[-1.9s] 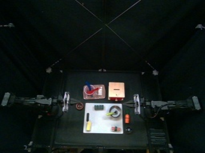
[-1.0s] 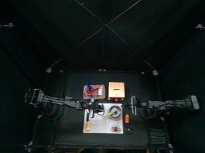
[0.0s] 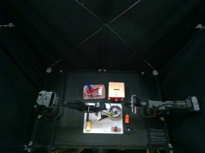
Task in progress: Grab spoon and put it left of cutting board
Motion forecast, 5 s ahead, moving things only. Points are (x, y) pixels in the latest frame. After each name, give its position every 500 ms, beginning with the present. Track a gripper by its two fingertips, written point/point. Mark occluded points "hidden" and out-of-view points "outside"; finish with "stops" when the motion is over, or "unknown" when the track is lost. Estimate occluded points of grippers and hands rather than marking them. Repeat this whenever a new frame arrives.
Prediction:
green-handled spoon: (112, 113) (112, 113) (112, 113) (112, 113) (112, 113) (112, 113) (112, 113) (110, 113) (105, 111) (97, 110) (89, 110)
robot's left gripper: (108, 111)/(108, 118) (108, 112)/(109, 119) (109, 111)/(109, 118) (109, 111)/(109, 117) (109, 111)/(110, 116) (110, 110)/(110, 116) (110, 110)/(110, 116) (110, 110)/(110, 115) (105, 108)/(105, 113) (95, 105)/(95, 110) (84, 107)/(84, 111)

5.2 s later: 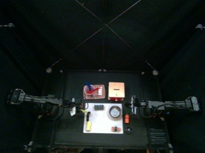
green-handled spoon: (85, 111) (79, 111) (78, 112) (77, 114) (79, 117) (83, 120) (83, 120) (83, 120) (83, 120) (82, 120) (80, 119)
robot's left gripper: (83, 108)/(83, 112) (78, 109)/(79, 113) (76, 111)/(79, 115) (76, 116)/(79, 119) (76, 118)/(79, 122) (77, 121)/(82, 126) (77, 120)/(81, 125) (80, 117)/(84, 123) (80, 120)/(84, 125) (80, 121)/(83, 125) (77, 120)/(81, 123)

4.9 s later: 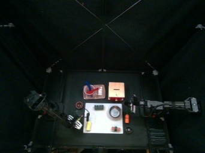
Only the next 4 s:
robot's left gripper: (77, 120)/(81, 123) (77, 121)/(81, 124) (79, 122)/(84, 125) (78, 121)/(83, 124) (78, 121)/(83, 124) (77, 120)/(83, 124) (80, 111)/(84, 115) (86, 106)/(86, 114) (87, 106)/(86, 114)

